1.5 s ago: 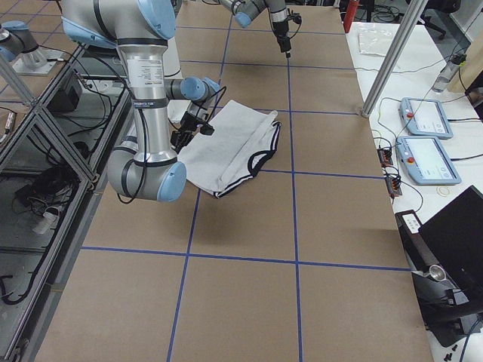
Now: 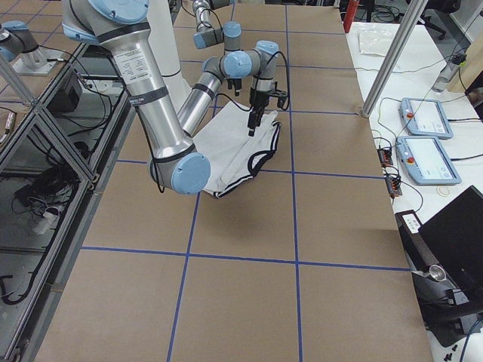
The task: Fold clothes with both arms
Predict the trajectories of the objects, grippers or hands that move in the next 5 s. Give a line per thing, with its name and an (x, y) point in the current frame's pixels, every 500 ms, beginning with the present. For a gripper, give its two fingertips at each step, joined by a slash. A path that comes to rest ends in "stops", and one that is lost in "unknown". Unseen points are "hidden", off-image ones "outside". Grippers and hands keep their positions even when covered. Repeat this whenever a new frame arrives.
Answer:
grey shirt with black trim: (229, 147) (229, 147) (229, 147) (229, 147) (229, 147) (234, 143) (239, 138) (244, 133) (259, 123) (269, 118) (273, 117)
robot's left gripper: (230, 90)/(236, 96) (231, 98)/(237, 105) (231, 100)/(236, 106) (230, 101)/(235, 106) (231, 102)/(234, 106) (230, 103)/(230, 103) (235, 98)/(235, 99) (261, 90)/(261, 90) (288, 84)/(288, 84) (307, 85)/(308, 85) (320, 90)/(320, 90)
robot's right gripper: (257, 127)/(251, 136) (260, 123)/(255, 133) (262, 123)/(256, 134) (262, 123)/(256, 134) (262, 123)/(256, 134) (263, 124)/(257, 135) (265, 122)/(260, 134) (270, 116)/(265, 130) (271, 113)/(267, 127) stops

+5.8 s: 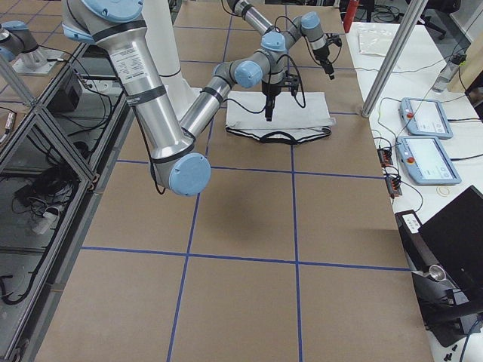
robot's left gripper: (326, 73)/(331, 79) (309, 58)/(313, 65) (290, 43)/(292, 49) (285, 39)/(287, 46) (284, 40)/(286, 46) (283, 42)/(285, 49) (282, 43)/(284, 50) (281, 45)/(283, 51) stops
robot's right gripper: (271, 106)/(269, 120) (262, 104)/(262, 118) (257, 107)/(259, 118) (246, 113)/(250, 123) (243, 118)/(248, 127) (242, 121)/(246, 130) (241, 123)/(246, 133) (241, 128)/(246, 137) (237, 135)/(242, 145) (247, 123)/(252, 133) (259, 120)/(264, 129)

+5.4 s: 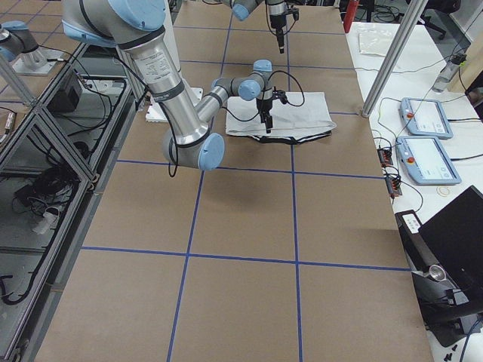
robot's left gripper: (280, 47)/(281, 54) (281, 49)/(282, 55) (281, 49)/(282, 55) (274, 56)/(276, 62) (270, 61)/(272, 67) (269, 60)/(271, 64) (269, 60)/(271, 65) (268, 60)/(270, 65) (250, 69)/(254, 74) (231, 81)/(235, 88) (227, 87)/(232, 94)
robot's right gripper: (262, 123)/(268, 133) (265, 129)/(270, 139) (272, 134)/(278, 144) (272, 120)/(279, 131) (280, 113)/(287, 125) (291, 122)/(298, 132) (297, 131)/(304, 141) (298, 130)/(306, 140) (286, 120)/(292, 133) (271, 114)/(276, 129) (269, 112)/(273, 127)

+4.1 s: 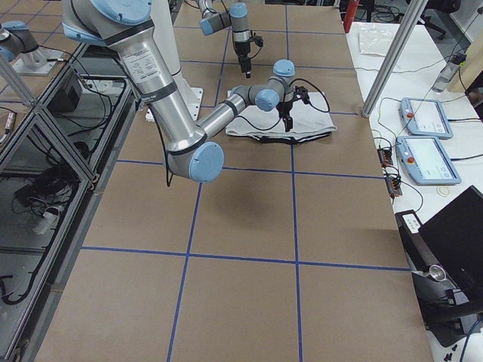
robot's left gripper: (244, 73)/(248, 78) (228, 84)/(233, 90) (227, 88)/(231, 94) (228, 91)/(231, 95) (228, 92)/(231, 96) (229, 94)/(231, 96) (230, 94)/(231, 94) stops
robot's right gripper: (281, 118)/(287, 131) (270, 113)/(275, 128) (269, 112)/(273, 127) (269, 112)/(273, 127) (270, 113)/(273, 128) (270, 113)/(274, 128) (270, 113)/(274, 128) (264, 109)/(264, 124) (248, 112)/(241, 125) (232, 116)/(223, 127) (231, 119)/(222, 130)

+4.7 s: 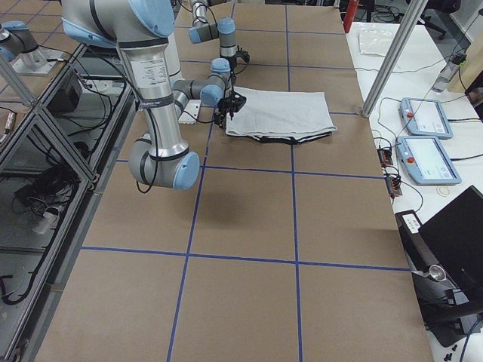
grey shirt with black trim: (279, 116) (279, 116) (279, 116) (279, 116) (278, 117) (271, 115) (263, 113) (256, 110) (257, 111) (261, 111) (264, 110)
robot's left gripper: (231, 90)/(231, 91) (231, 91)/(231, 91) (231, 91)/(231, 91) (231, 91)/(231, 91) (231, 91)/(231, 91) (229, 86)/(229, 87) (218, 73)/(218, 74) (208, 60)/(208, 61) (219, 58)/(219, 59) (242, 62)/(242, 63) (262, 68)/(262, 69)
robot's right gripper: (231, 117)/(222, 128) (232, 121)/(222, 132) (232, 124)/(223, 134) (231, 127)/(224, 134) (229, 128)/(227, 129) (229, 121)/(228, 122) (216, 108)/(215, 109) (207, 94)/(206, 95) (227, 92)/(226, 93) (250, 95)/(249, 96) (262, 99)/(261, 100)

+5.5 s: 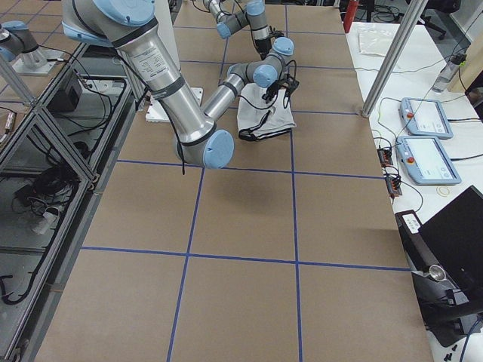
robot's left gripper: (270, 75)/(270, 75) (275, 72)/(276, 73) (279, 65)/(284, 69) (275, 65)/(278, 67) (268, 73)/(271, 71) (259, 83)/(263, 80) (256, 86)/(259, 84) (250, 90)/(253, 87) (244, 91)/(247, 88) (240, 88)/(242, 86) (237, 85)/(239, 82)
robot's right gripper: (269, 103)/(268, 104) (280, 104)/(273, 110) (286, 100)/(275, 111) (295, 101)/(285, 114) (301, 117)/(295, 132) (303, 125)/(298, 141) stops

